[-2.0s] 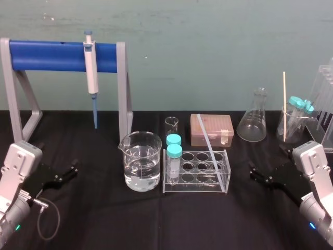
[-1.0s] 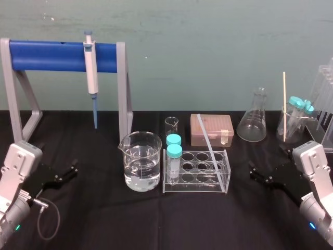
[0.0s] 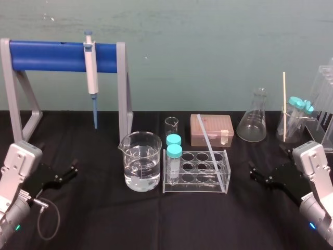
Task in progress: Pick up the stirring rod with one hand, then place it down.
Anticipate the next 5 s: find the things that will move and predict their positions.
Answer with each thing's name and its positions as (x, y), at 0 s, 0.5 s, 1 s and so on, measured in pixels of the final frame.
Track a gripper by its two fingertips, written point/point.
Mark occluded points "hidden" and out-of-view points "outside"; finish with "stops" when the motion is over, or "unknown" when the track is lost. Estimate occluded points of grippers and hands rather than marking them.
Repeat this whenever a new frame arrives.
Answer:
robot's right gripper: (250, 161)/(278, 147) (250, 161)/(278, 146) (252, 153)/(281, 138) (236, 138)/(263, 118) (219, 127)/(243, 107) (211, 127)/(230, 111) (199, 131)/(215, 117) (191, 136)/(205, 124) (191, 137)/(205, 127) (192, 137)/(205, 126) (194, 135)/(202, 128)

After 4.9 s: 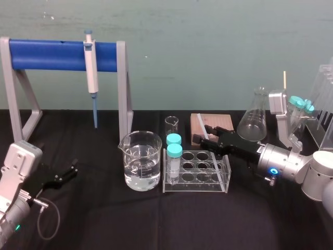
translucent white stirring rod: (211, 153) (211, 153) (212, 147) (214, 139) (222, 119) (231, 115) (240, 124) (246, 129) stops
robot's right gripper: (193, 135)/(203, 128) (198, 133)/(201, 131) (200, 133)/(201, 132) (204, 117)/(205, 115) (213, 96)/(215, 94) (225, 92)/(228, 91) (237, 108)/(240, 107) stops

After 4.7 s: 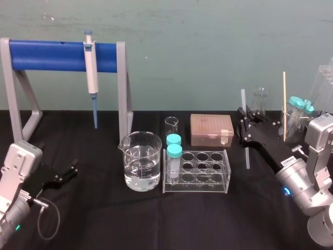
translucent white stirring rod: (246, 129) (246, 129) (246, 129) (246, 129) (246, 129) (245, 129) (238, 125) (223, 123) (211, 128) (209, 134) (213, 139)
robot's right gripper: (240, 108)/(242, 107) (240, 108)/(242, 107) (240, 108)/(242, 107) (240, 108)/(242, 107) (240, 108)/(242, 107) (240, 108)/(242, 107) (231, 104)/(234, 103) (214, 103)/(216, 101) (200, 109)/(203, 108) (202, 114)/(204, 113) (206, 119)/(208, 118)

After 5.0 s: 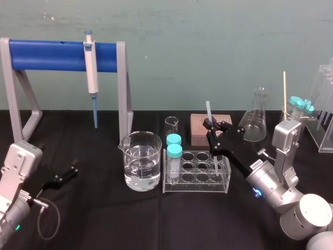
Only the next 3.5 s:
translucent white stirring rod: (213, 139) (215, 141) (216, 144) (213, 148) (210, 153) stops
robot's right gripper: (206, 119)/(208, 118) (211, 122)/(213, 121) (211, 123)/(214, 122) (210, 123)/(214, 120) (203, 124)/(219, 117) (199, 126)/(223, 115) (206, 119)/(231, 110) (251, 121)/(278, 122)

